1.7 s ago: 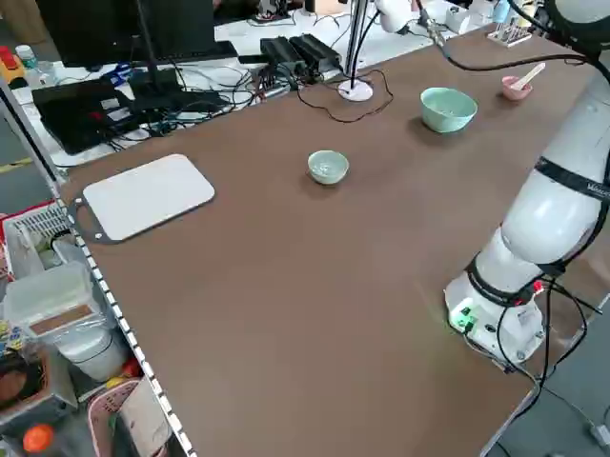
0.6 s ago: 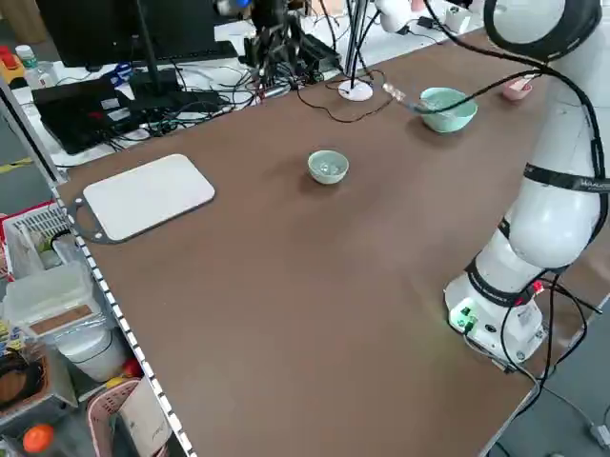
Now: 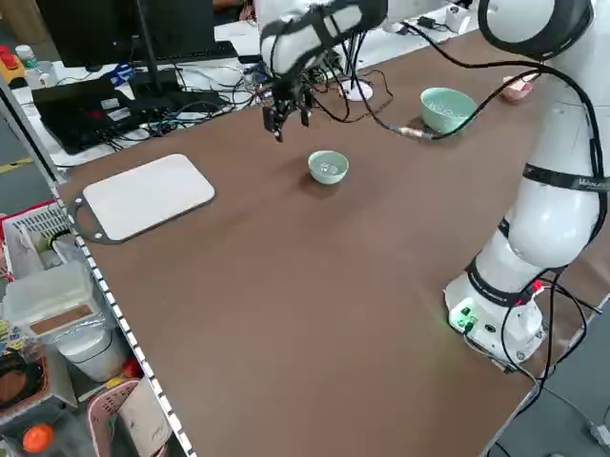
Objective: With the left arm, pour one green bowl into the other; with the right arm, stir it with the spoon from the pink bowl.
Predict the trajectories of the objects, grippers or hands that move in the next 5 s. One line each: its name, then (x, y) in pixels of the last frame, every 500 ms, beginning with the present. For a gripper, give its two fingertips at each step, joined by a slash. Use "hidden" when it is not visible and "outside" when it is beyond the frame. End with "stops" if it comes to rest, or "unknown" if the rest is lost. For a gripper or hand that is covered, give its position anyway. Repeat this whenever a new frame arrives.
small green bowl: (328, 167) (328, 167) (328, 164) (327, 152) (327, 140) (352, 108) (383, 70) (395, 68) (406, 67) (416, 66) (426, 66)
left gripper: (280, 141)/(307, 125) (292, 163)/(314, 150) (302, 177)/(319, 168) (305, 164)/(316, 158) (309, 150)/(314, 147) (339, 115)/(342, 112) (375, 73)/(376, 70) (391, 72)/(393, 69) (408, 71)/(410, 68) (422, 71)/(424, 68) (431, 73)/(433, 70)
right gripper: outside outside outside outside (539, 54)/(553, 59) (538, 59)/(549, 64) (536, 65)/(545, 70) stops

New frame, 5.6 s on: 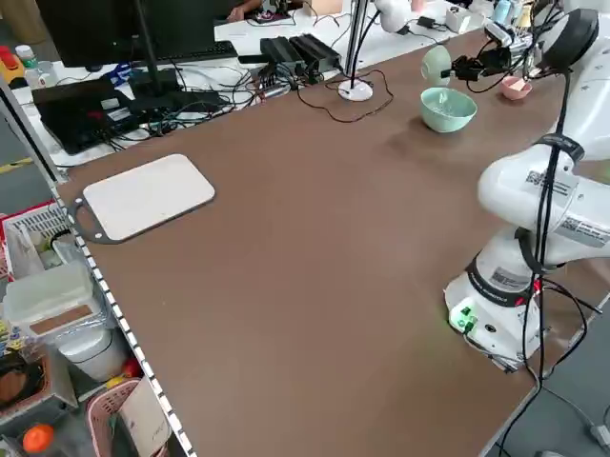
small green bowl: (437, 66) (439, 59) (441, 52) (442, 52) (441, 56) (428, 63) (412, 70) (386, 86) (345, 117) (335, 137) (334, 155)
pale wooden spoon: (526, 78) (527, 77) (529, 76) (528, 76) (526, 78) (524, 66) (522, 51) (512, 38) (490, 28) (477, 43) (467, 64)
left gripper: (442, 75)/(444, 72) (444, 68)/(446, 66) (445, 62)/(448, 60) (446, 62)/(449, 60) (447, 67)/(449, 65) (433, 71)/(435, 68) (416, 75)/(418, 71) (388, 90)/(390, 86) (343, 123)/(345, 119) (331, 145)/(333, 141) (328, 165)/(331, 160)
right gripper: (538, 66)/(542, 70) (538, 64)/(542, 68) (538, 62)/(542, 66) (537, 62)/(542, 66) (537, 64)/(541, 68) (536, 53)/(541, 56) (535, 38)/(540, 41) (524, 23)/(529, 27) (497, 9)/(503, 12) (486, 22)/(491, 25) (478, 42)/(483, 44)

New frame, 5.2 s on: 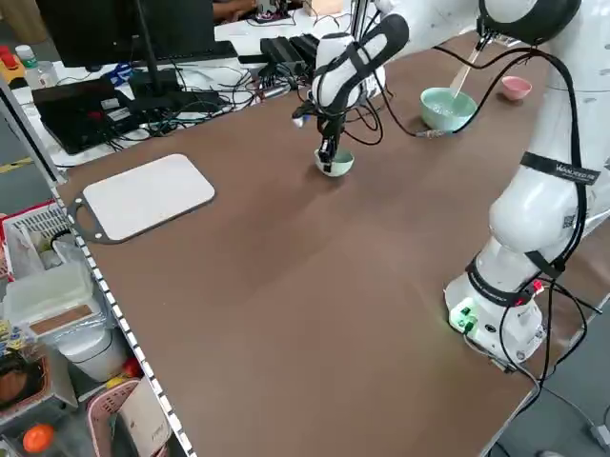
pale wooden spoon: (463, 72) (459, 84) (456, 96) (453, 94) (450, 92) (450, 92) (456, 96) (456, 96) (455, 94) (455, 93) (460, 90)
left gripper: (327, 172)/(330, 168) (321, 124)/(330, 115) (315, 76)/(330, 63) outside outside outside outside outside outside outside outside
right gripper: (475, 49)/(480, 51) (469, 63)/(475, 65) (464, 76)/(470, 78) (460, 73)/(466, 75) (457, 70)/(463, 72) (457, 71)/(462, 73) (461, 79)/(467, 80) (462, 78)/(467, 80) (461, 75)/(467, 77) (462, 73)/(467, 75) (466, 67)/(472, 69)

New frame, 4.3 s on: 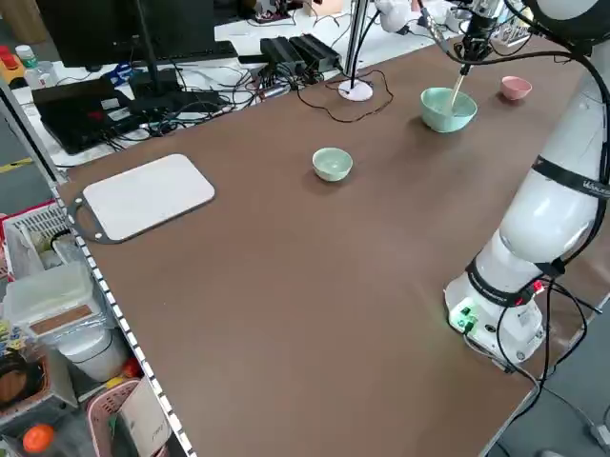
pale wooden spoon: (454, 93) (458, 93) (464, 79) (471, 62) (485, 44) (498, 37) (508, 42) (518, 48) (525, 54) (527, 60) (529, 66)
right gripper: (460, 73)/(466, 75) (464, 72)/(469, 74) (471, 55)/(477, 57) (480, 34)/(486, 36) (493, 16)/(499, 18) (506, 10)/(512, 12) (517, 17)/(523, 20) (529, 25)/(535, 28) (537, 32)/(543, 35) (541, 39)/(546, 42) (545, 45)/(550, 49)

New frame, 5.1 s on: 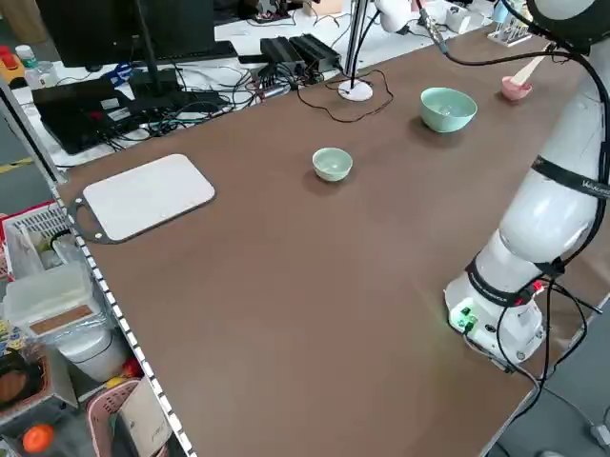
right gripper: (546, 47)/(551, 50) (545, 54)/(549, 58) (543, 57)/(548, 61) (543, 60)/(547, 62) (542, 60)/(547, 64) (541, 61)/(547, 66) (540, 61)/(547, 67) outside outside outside outside

